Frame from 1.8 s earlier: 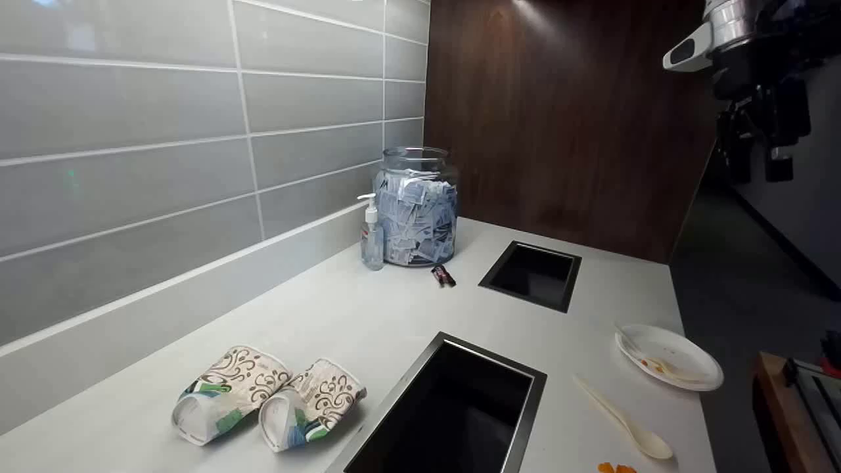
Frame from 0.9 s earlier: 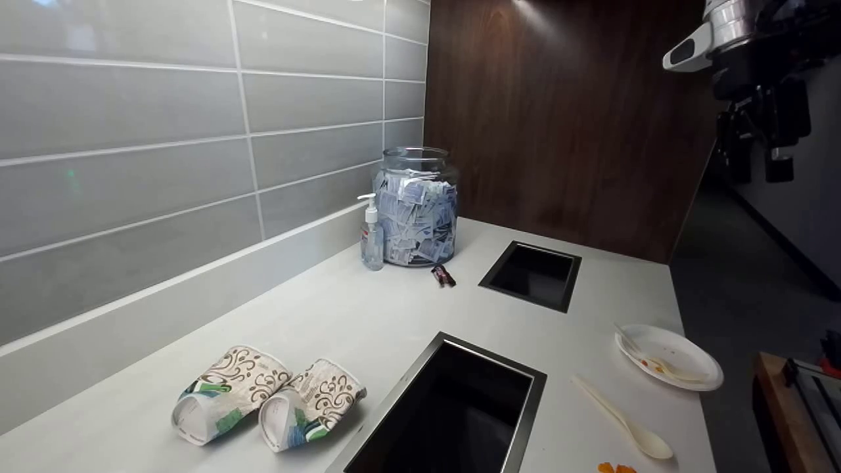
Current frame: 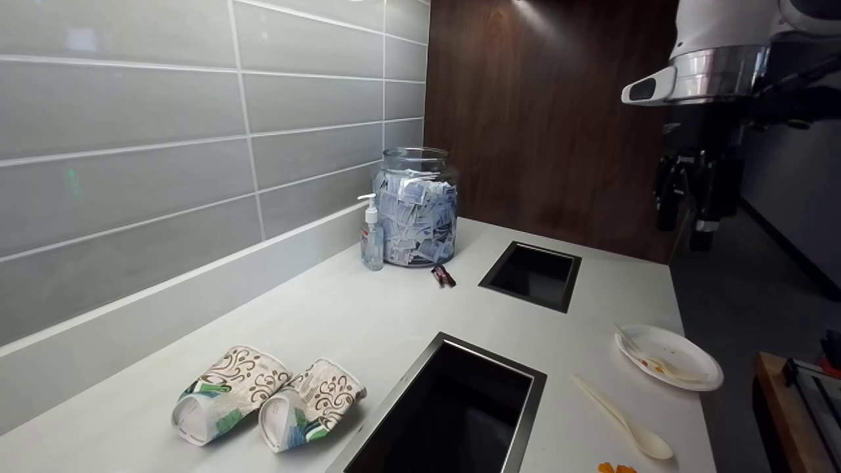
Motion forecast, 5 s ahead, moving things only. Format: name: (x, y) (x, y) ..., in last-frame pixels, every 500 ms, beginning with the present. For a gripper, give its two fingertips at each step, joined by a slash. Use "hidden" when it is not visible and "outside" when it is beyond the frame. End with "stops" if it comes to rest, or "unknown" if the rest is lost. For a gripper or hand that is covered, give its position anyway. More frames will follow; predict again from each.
gripper: (664, 232)/(695, 250) (626, 238)/(649, 263) (627, 243)/(646, 267) (600, 278)/(598, 299) (593, 307)/(579, 331) (592, 308)/(578, 333) (628, 335)/(602, 359) (642, 352)/(622, 381) (629, 368)/(614, 398) (622, 374)/(601, 402) (615, 385)/(596, 405)

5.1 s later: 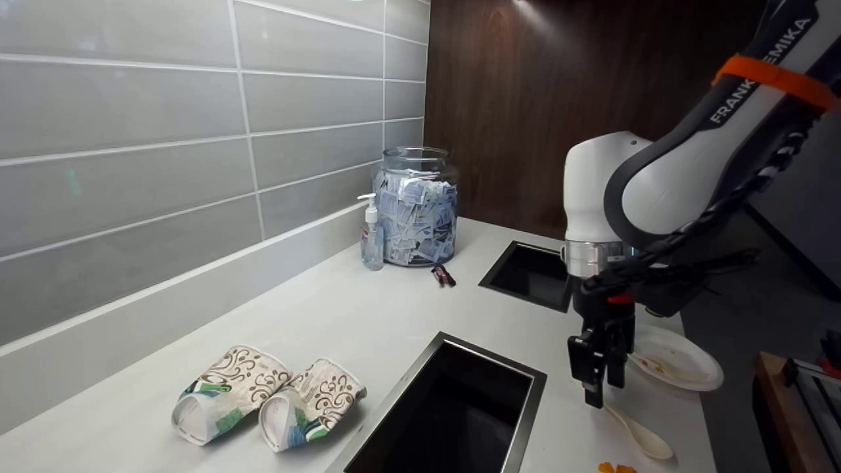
cream plastic spoon: (627, 422) (627, 422) (624, 421) (621, 421) (626, 428) (639, 424) (654, 424) (664, 440) (674, 457) hidden hidden
gripper: (615, 386)/(596, 405) (610, 390)/(592, 406) (601, 396)/(597, 399) (591, 398)/(587, 402) (592, 410)/(591, 414) (607, 413)/(611, 417) (626, 416)/(633, 420) (626, 414)/(633, 419) (639, 445)/(649, 450) outside outside

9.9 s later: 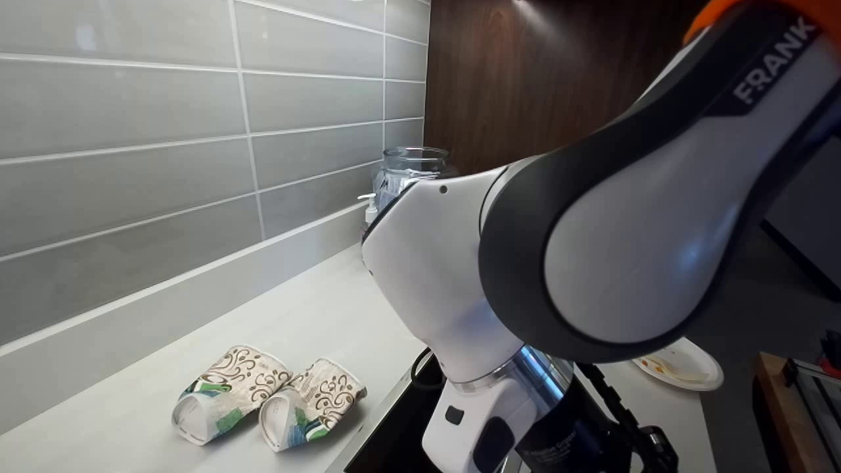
gripper: outside outside outside outside outside outside outside outside outside/(535, 472) (514, 463)/(525, 459) (506, 451)/(518, 448)

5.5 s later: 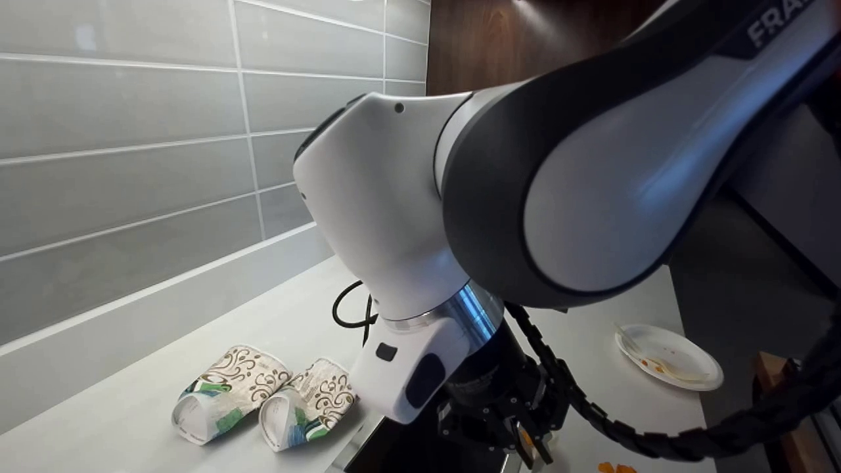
gripper: (530, 454)/(541, 450) (582, 460)/(592, 455) (582, 472)/(593, 468) (569, 463)/(580, 458) (549, 463)/(559, 458) (533, 461)/(543, 457) (526, 455)/(537, 451) (526, 460)/(537, 455) (524, 460)/(535, 455) (549, 465)/(560, 460) (615, 470)/(627, 464)

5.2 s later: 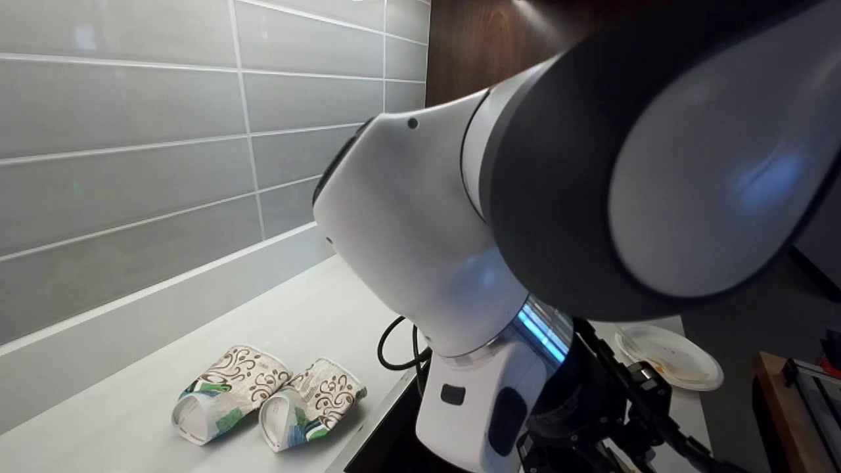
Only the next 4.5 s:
gripper: outside/(643, 469) outside outside outside outside outside outside outside/(589, 469) (559, 469)/(568, 462) (541, 460)/(550, 454)

